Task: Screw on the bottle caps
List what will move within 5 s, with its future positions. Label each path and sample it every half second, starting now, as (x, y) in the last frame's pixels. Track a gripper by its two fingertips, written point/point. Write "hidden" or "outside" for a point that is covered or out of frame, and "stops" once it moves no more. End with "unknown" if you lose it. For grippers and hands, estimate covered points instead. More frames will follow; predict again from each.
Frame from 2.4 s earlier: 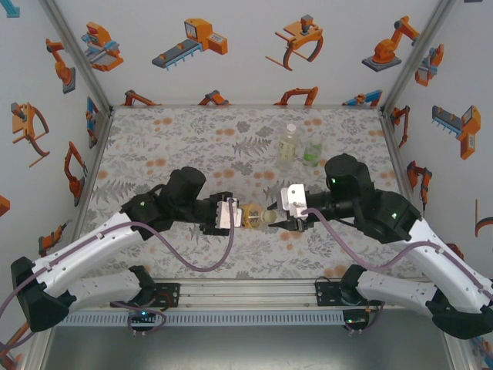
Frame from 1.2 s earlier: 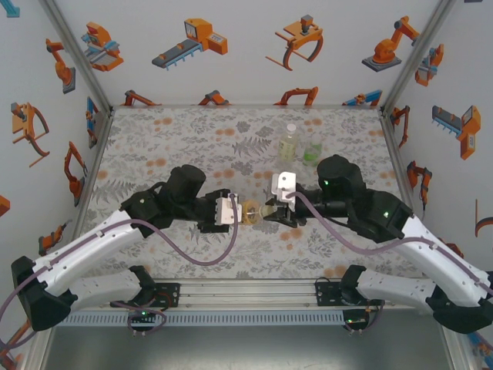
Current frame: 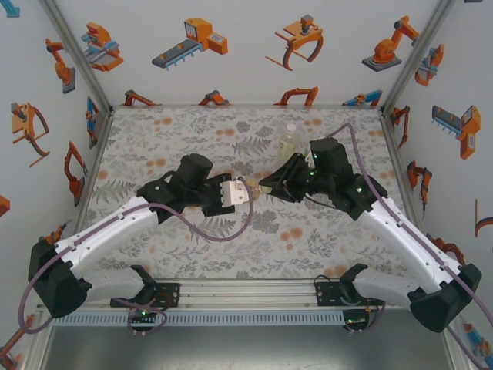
yellow tea bottle: (243, 190) (244, 191) (245, 192) (245, 192) (247, 193) (249, 196) (250, 197) (250, 194) (249, 188) (251, 185) (254, 187)
pale yellow bottle cap: (266, 188) (267, 188) (268, 188) (269, 188) (271, 189) (273, 191) (275, 193) (275, 190) (272, 182) (274, 178) (278, 182)
robot's left gripper: (238, 189)/(239, 206) (240, 190)/(240, 207) (247, 188)/(247, 205) (249, 187)/(249, 205) (252, 192)/(251, 210) (255, 196)/(253, 213) (256, 198)/(254, 214) (255, 194)/(254, 211) (249, 184)/(251, 200) (251, 182)/(253, 198) (257, 184)/(258, 200)
robot's right gripper: (269, 171)/(274, 178) (265, 170)/(271, 178) (262, 164)/(272, 174) (278, 149)/(292, 147) (273, 188)/(278, 164) (271, 192)/(272, 173) (269, 195)/(269, 181) (267, 183)/(270, 173) (278, 162)/(283, 167) (277, 158)/(284, 166) (276, 148)/(292, 153)

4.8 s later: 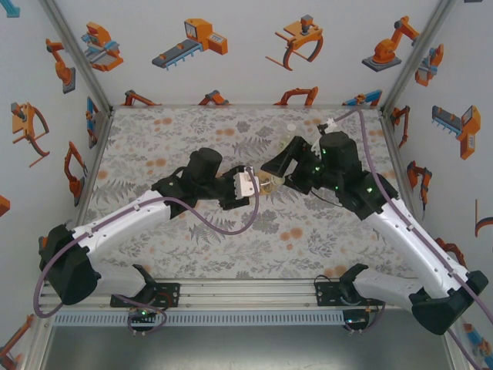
yellow tea bottle: (253, 185) (254, 190) (253, 192) (252, 192) (252, 193) (252, 192) (251, 188) (252, 186) (253, 190) (253, 195) (253, 190)
pale yellow bottle cap: (278, 179) (279, 186) (277, 188) (277, 189) (277, 189) (276, 188) (275, 182) (275, 179) (277, 186) (277, 192) (277, 186)
robot's left gripper: (256, 182)/(257, 199) (257, 189)/(257, 206) (257, 191)/(256, 208) (256, 192)/(255, 209) (256, 192)/(256, 209) (256, 192)/(256, 209) (251, 186)/(253, 202) (256, 182)/(257, 198) (258, 189)/(258, 206) (258, 196)/(257, 213) (259, 197)/(257, 214)
robot's right gripper: (274, 154)/(287, 165) (275, 160)/(286, 149) (273, 194)/(275, 175) (271, 193)/(272, 176) (270, 191)/(272, 175) (270, 187)/(272, 176) (278, 165)/(285, 169) (280, 155)/(291, 163) (275, 177)/(285, 158) (272, 197)/(272, 180) (271, 195)/(271, 182)

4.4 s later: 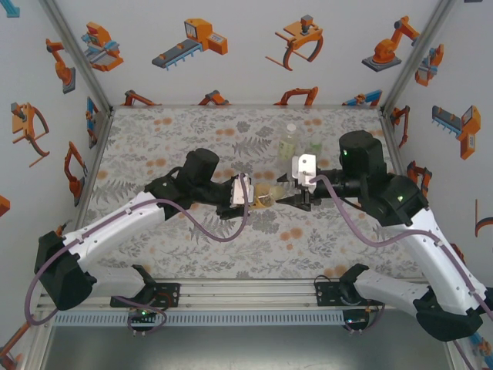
pale yellow bottle cap: (277, 193) (277, 187) (277, 181) (275, 180) (277, 190) (278, 196) (276, 195) (273, 187) (274, 183) (274, 189) (272, 197)
robot's left gripper: (258, 196)/(257, 213) (259, 197)/(257, 215) (254, 186)/(256, 203) (253, 182)/(255, 198) (259, 191)/(258, 208) (257, 200)/(255, 217) (257, 200)/(254, 217) (251, 188)/(252, 205) (252, 184)/(253, 201) (253, 194)/(251, 211) (251, 201)/(248, 218)
robot's right gripper: (272, 196)/(273, 178) (271, 196)/(271, 184) (276, 165)/(283, 164) (281, 159)/(289, 167) (272, 172)/(280, 158) (272, 202)/(272, 182) (270, 200)/(269, 188) (277, 168)/(283, 170) (278, 159)/(287, 168) (267, 180)/(276, 163) (267, 199)/(267, 183)

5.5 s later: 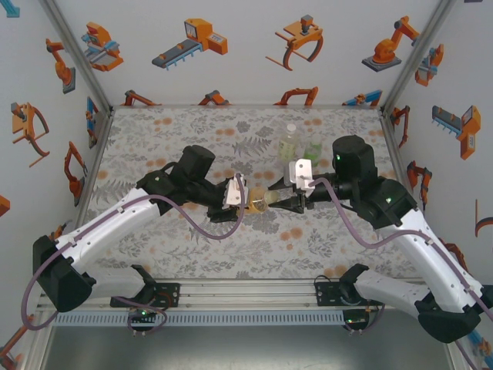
yellow tea bottle: (246, 200) (246, 199) (246, 190) (246, 183) (252, 166) (259, 152) stops
pale yellow bottle cap: (271, 197) (270, 195) (270, 185) (268, 174) (265, 149) (262, 131) stops
robot's left gripper: (251, 201)/(248, 218) (250, 199)/(247, 216) (246, 186)/(247, 202) (243, 171)/(248, 200) (206, 152)/(222, 174) (183, 154)/(203, 168) (183, 161)/(204, 173) (171, 157)/(197, 165) (156, 172)/(184, 176) (153, 177)/(179, 181) (143, 171)/(169, 171)
robot's right gripper: (266, 201)/(265, 185) (264, 191)/(266, 180) (276, 165)/(282, 169) (272, 164)/(279, 169) (266, 135)/(275, 137) (258, 120)/(266, 119) (253, 119)/(269, 117) (271, 109)/(295, 106) (323, 139)/(353, 142) (339, 182)/(366, 187) (332, 175)/(357, 178)

